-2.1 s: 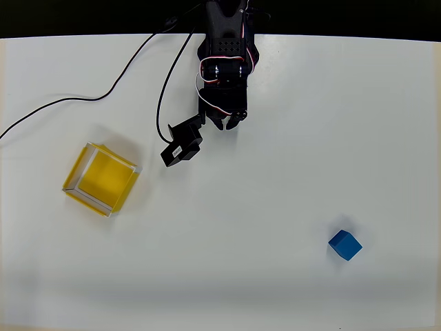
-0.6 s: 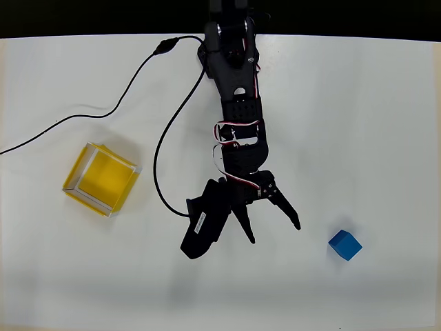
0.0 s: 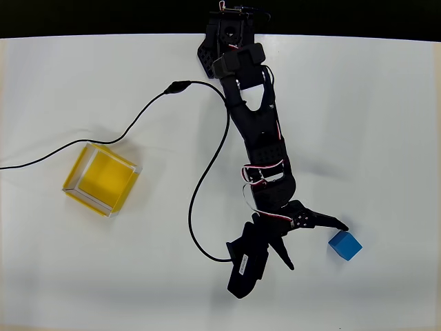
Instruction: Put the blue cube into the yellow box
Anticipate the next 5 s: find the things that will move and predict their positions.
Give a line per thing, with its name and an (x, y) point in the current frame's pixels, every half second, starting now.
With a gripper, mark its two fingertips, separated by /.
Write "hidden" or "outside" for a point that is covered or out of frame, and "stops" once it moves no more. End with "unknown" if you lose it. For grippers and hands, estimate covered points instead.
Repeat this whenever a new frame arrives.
blue cube: (345, 246) (345, 246) (345, 246) (345, 246) (343, 248) (324, 258) (306, 269) (270, 277) (177, 262) (113, 221) (87, 192)
gripper: (291, 263)/(346, 246) (317, 264)/(366, 242) (324, 264)/(369, 243) (335, 262)/(369, 243) (336, 265)/(357, 251) (333, 266)/(347, 256) (301, 282)/(317, 274) (267, 295)/(287, 290) (156, 273)/(176, 278) (101, 228)/(119, 240) (70, 190)/(84, 205)

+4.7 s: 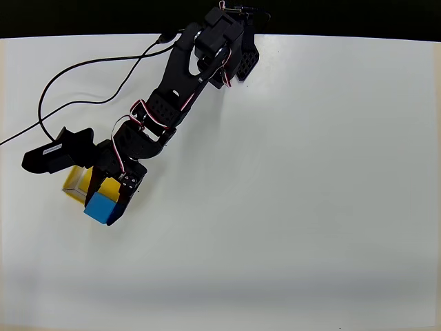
blue cube: (100, 208) (79, 182) (88, 183) (94, 182) stops
gripper: (87, 211)/(103, 224) (67, 183)/(80, 198) (78, 183)/(90, 197) (81, 181)/(94, 195) (82, 180)/(102, 206) (83, 189)/(95, 201) (149, 203)/(152, 205) (217, 180)/(217, 180) (232, 149)/(232, 149) (229, 131)/(229, 131) (225, 128)/(225, 128)

